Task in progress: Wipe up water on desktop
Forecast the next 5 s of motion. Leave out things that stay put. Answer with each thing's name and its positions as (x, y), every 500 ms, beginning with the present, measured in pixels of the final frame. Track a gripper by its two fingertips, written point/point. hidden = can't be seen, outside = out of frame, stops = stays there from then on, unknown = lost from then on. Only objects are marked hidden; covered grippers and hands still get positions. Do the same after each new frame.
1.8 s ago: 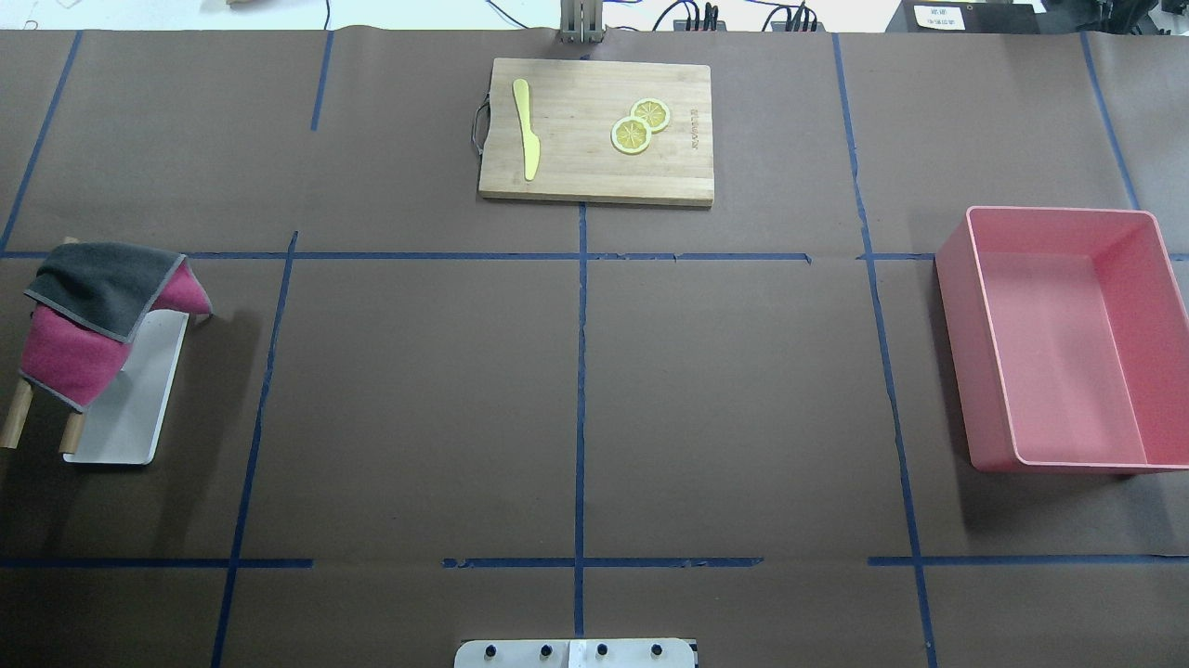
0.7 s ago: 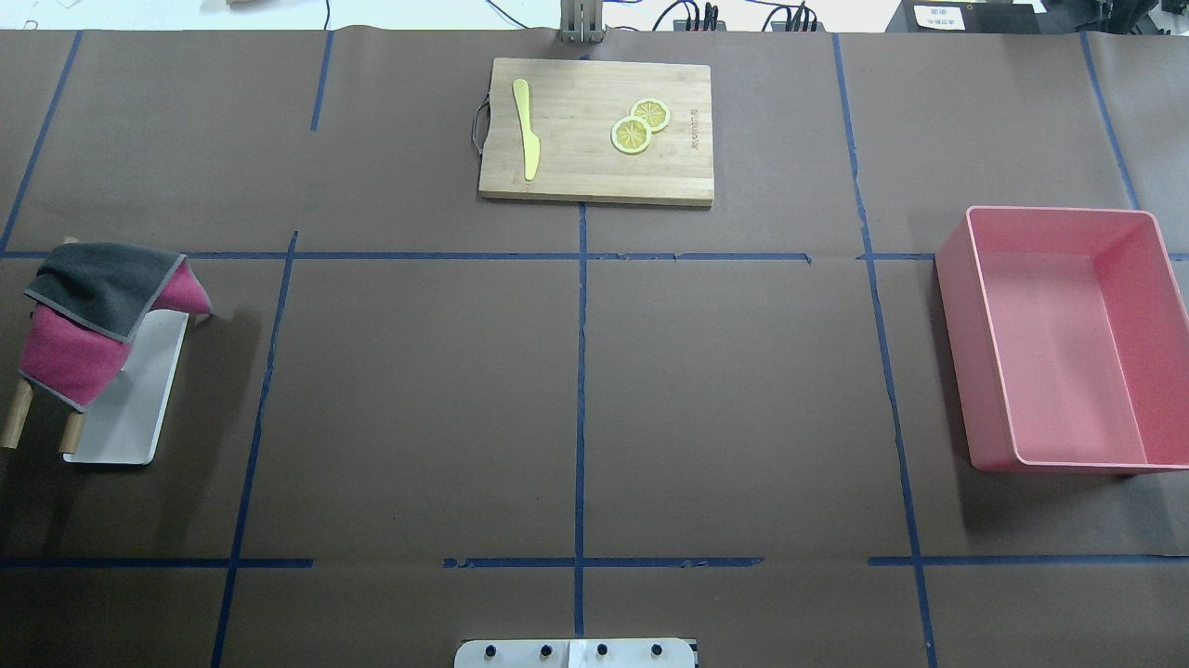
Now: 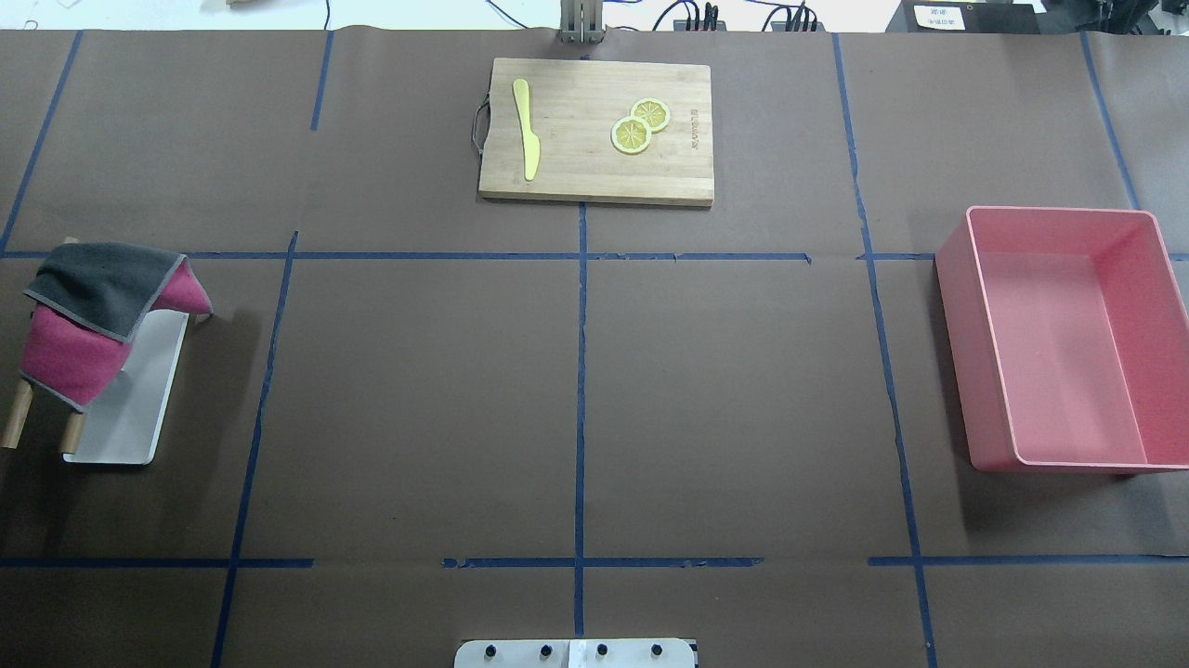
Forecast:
pink and grey cloth: (102, 315) (102, 315) (102, 315) (102, 315) (102, 315) (102, 317) (101, 316) (99, 313) (132, 284) (203, 249) (349, 264)
robot's left gripper: outside outside outside/(67, 268) (8, 289)/(78, 284) (24, 296)/(76, 292) (43, 297)/(65, 295) (52, 291)/(56, 291) (49, 287)/(52, 286) (83, 258)/(86, 257) (172, 215)/(174, 212) (314, 218)/(317, 215)
robot's right gripper: outside outside outside outside outside outside outside outside outside (1140, 268)/(1179, 222) (968, 238)/(1000, 184)

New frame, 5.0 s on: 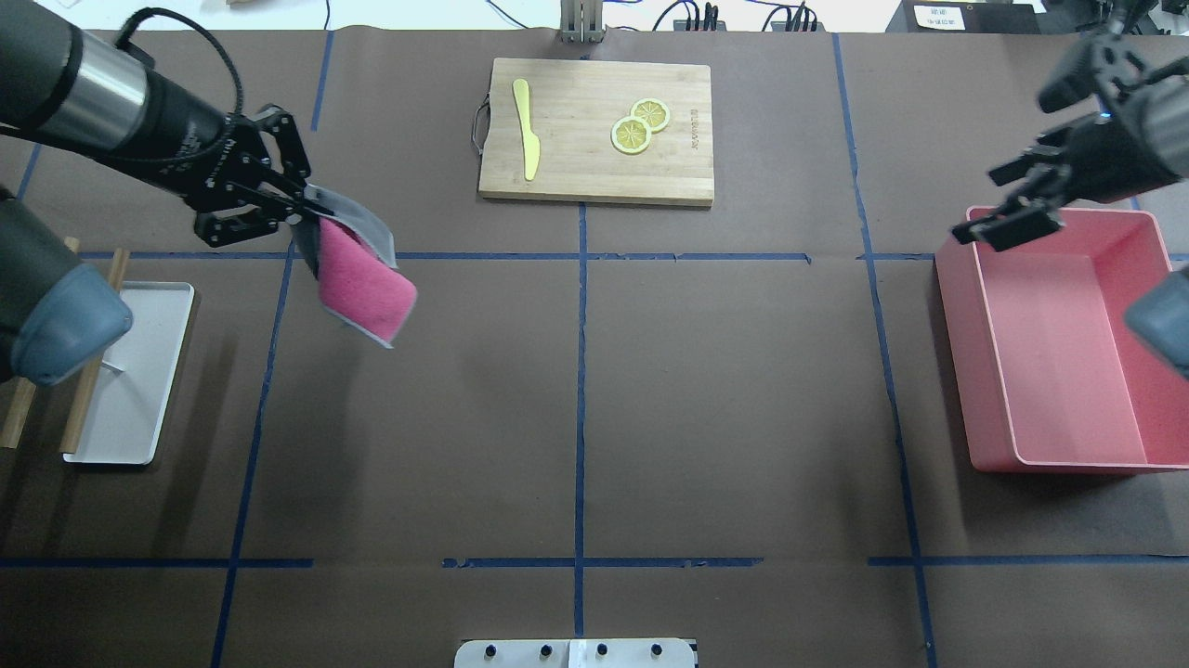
pink and grey cloth: (359, 265) (443, 261) (524, 263) (588, 278) (604, 292) (616, 302) (620, 300) (616, 292) (621, 290) (662, 294) (733, 292)
robot's left gripper: (323, 219)/(325, 216) (407, 209)/(409, 205) (485, 216)/(486, 212) (549, 234)/(549, 230) (582, 256)/(582, 251) (598, 259)/(598, 254) (599, 258)/(600, 254) (599, 264)/(600, 248) (558, 311)/(578, 213) (441, 315)/(489, 237) (304, 327)/(386, 294)
robot's right gripper: (954, 236)/(987, 183) (784, 260)/(818, 197) (667, 305)/(704, 235) (620, 328)/(659, 255) (604, 333)/(644, 258) (600, 336)/(638, 264) (611, 312)/(622, 292) (616, 304)/(618, 300) (618, 303)/(621, 299) (664, 313)/(667, 309) (737, 307)/(740, 304)

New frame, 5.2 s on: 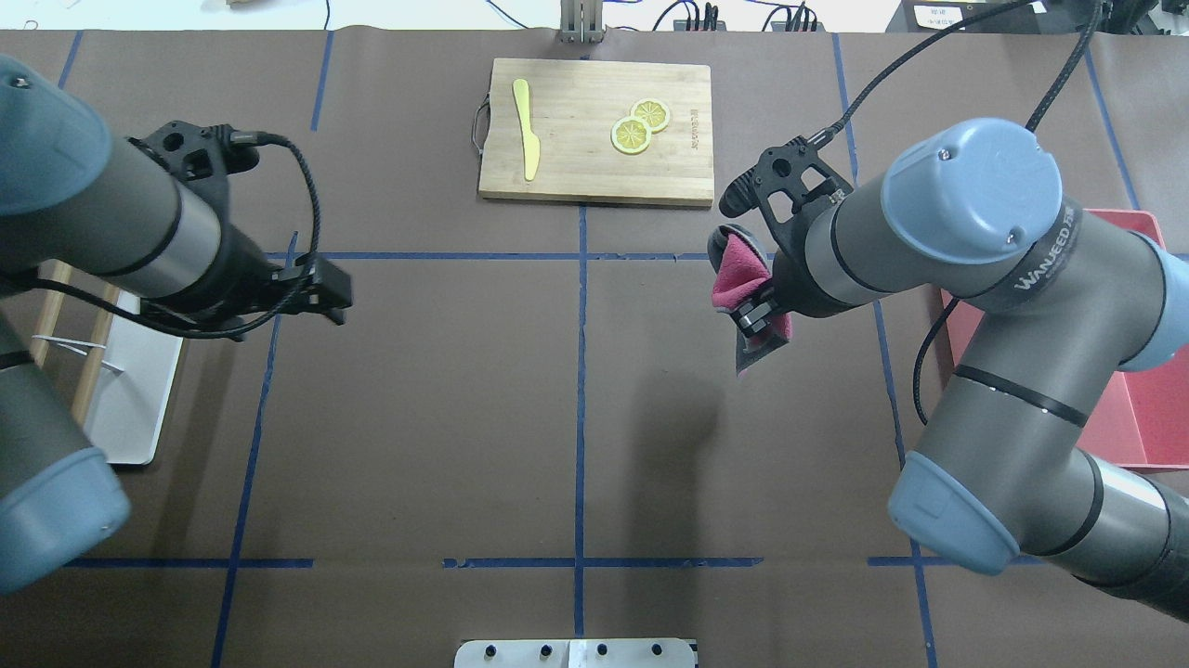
pink and grey cloth: (747, 293) (767, 290) (763, 297) (729, 351) (768, 385) (820, 385) (772, 386) (685, 389) (654, 397) (770, 398) (843, 389)
robot's left gripper: (246, 330)/(336, 314) (47, 280)/(140, 304) outside outside stops
robot's right gripper: (750, 307)/(754, 304) (771, 303)/(775, 301) (765, 309)/(769, 308) (725, 356)/(730, 354) (779, 386)/(784, 385) (845, 378)/(849, 376) (786, 380)/(790, 379) (624, 374)/(629, 373) (640, 385)/(644, 385) (790, 376)/(794, 374) (853, 373)/(858, 372)

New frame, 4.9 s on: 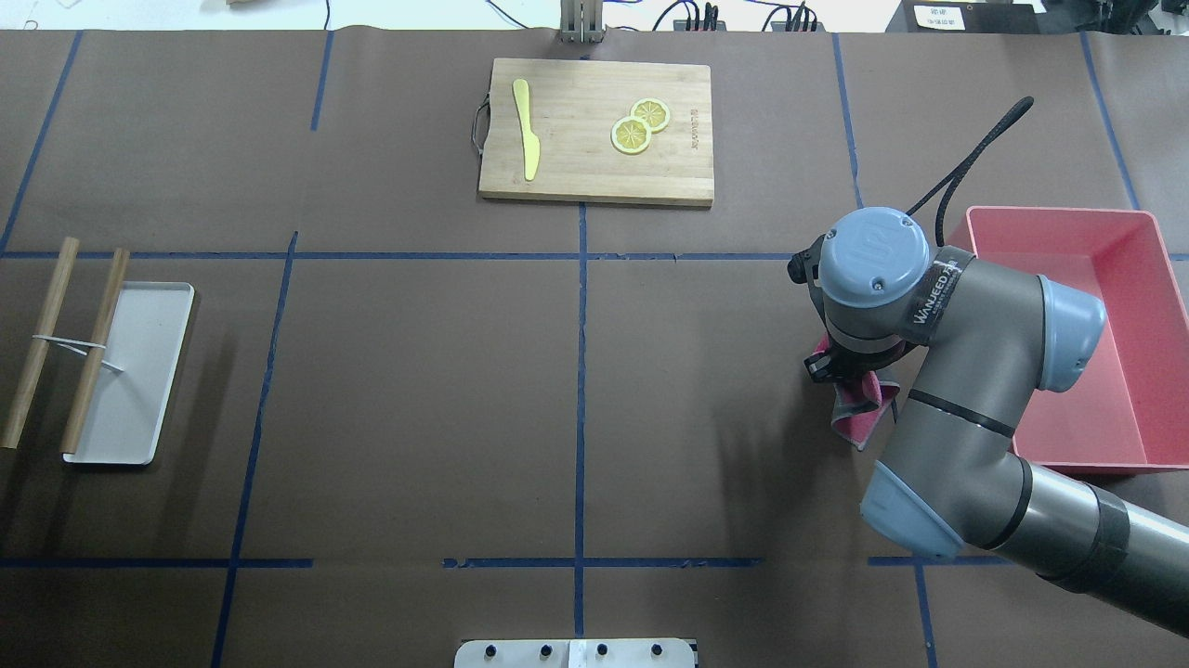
pink and grey cloth: (855, 395) (799, 368) (744, 341) (766, 305) (937, 291) (1101, 314) (1141, 332) (1071, 365) (1050, 375) stops
robot's right gripper: (856, 374)/(860, 372) (785, 359)/(789, 357) (708, 341)/(713, 340) (761, 302)/(766, 302) (968, 289)/(973, 288) (1153, 318)/(1158, 316) (1158, 324)/(1176, 319) (1140, 326)/outside (1177, 321)/outside outside outside

